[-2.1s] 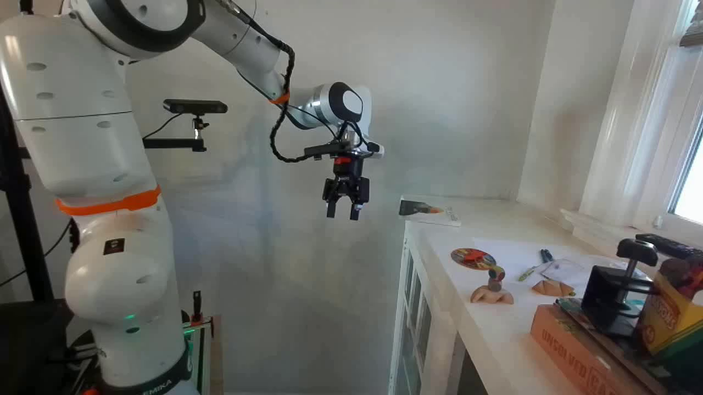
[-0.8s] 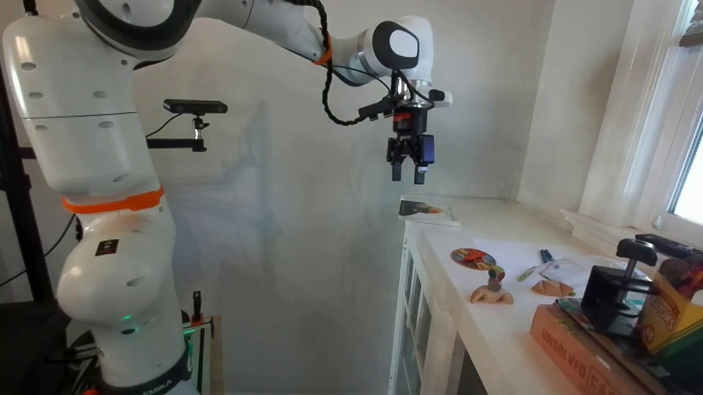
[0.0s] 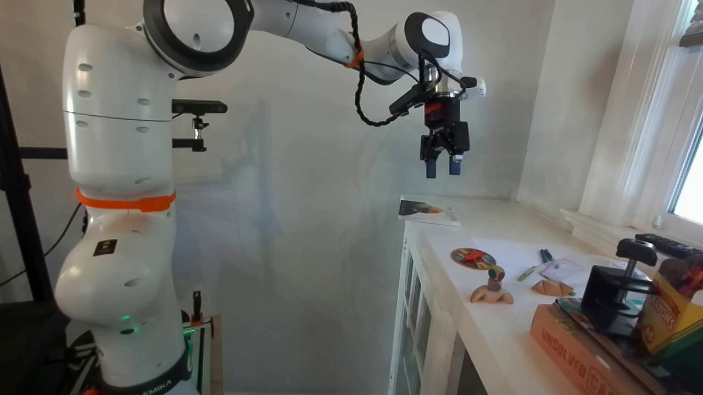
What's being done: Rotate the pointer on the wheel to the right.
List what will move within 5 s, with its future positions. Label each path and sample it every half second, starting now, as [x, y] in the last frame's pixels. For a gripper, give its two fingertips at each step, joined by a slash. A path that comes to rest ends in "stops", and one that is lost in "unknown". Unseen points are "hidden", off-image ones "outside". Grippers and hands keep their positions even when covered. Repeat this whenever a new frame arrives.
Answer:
gripper: [455, 175]/[433, 179] [456, 174]/[433, 178] [460, 175]/[437, 178] [492, 194]/[459, 186] [496, 198]/[463, 189] [493, 228]/[479, 222] [480, 247]/[480, 247] [479, 255]/[479, 255] [480, 256]/[479, 256] [483, 259]/[482, 259] [482, 261]/[482, 261]

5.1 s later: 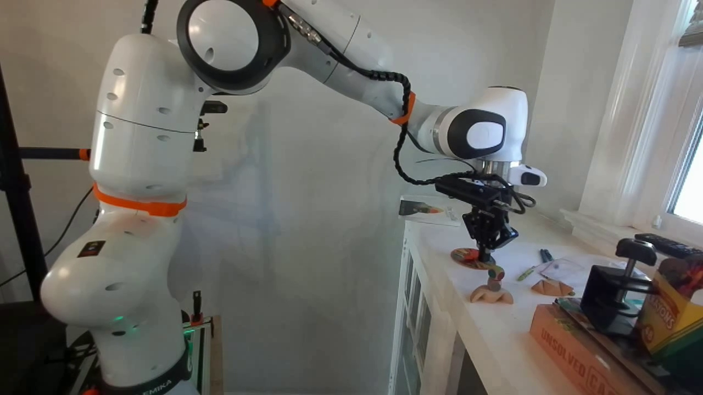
gripper: [484, 262]/[483, 262] [484, 263]/[484, 263] [482, 261]/[482, 261] [480, 263]/[480, 263] [479, 261]/[478, 261] [477, 262]/[477, 262] [469, 259]/[469, 258] [466, 257]/[466, 257] [476, 259]/[475, 259] stops

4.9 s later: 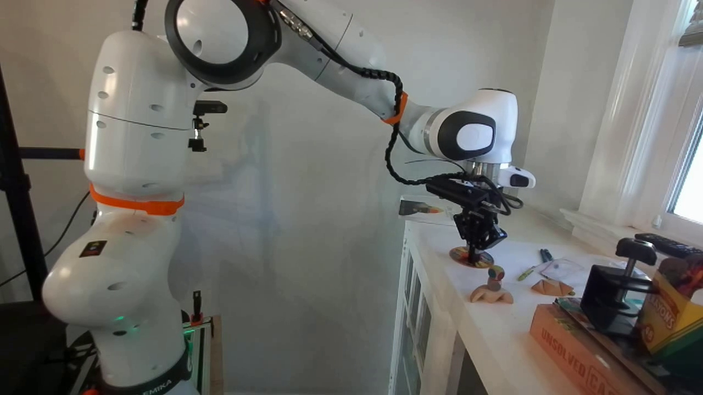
gripper: [473, 262]/[473, 262] [470, 260]/[470, 260] [470, 259]/[470, 259] [468, 258]/[468, 257] [465, 254]/[464, 254] [462, 252]/[461, 251] [460, 251]/[460, 251] [460, 251]/[460, 251] [462, 250]/[462, 250] [453, 245]/[453, 245] [447, 222]/[434, 216]

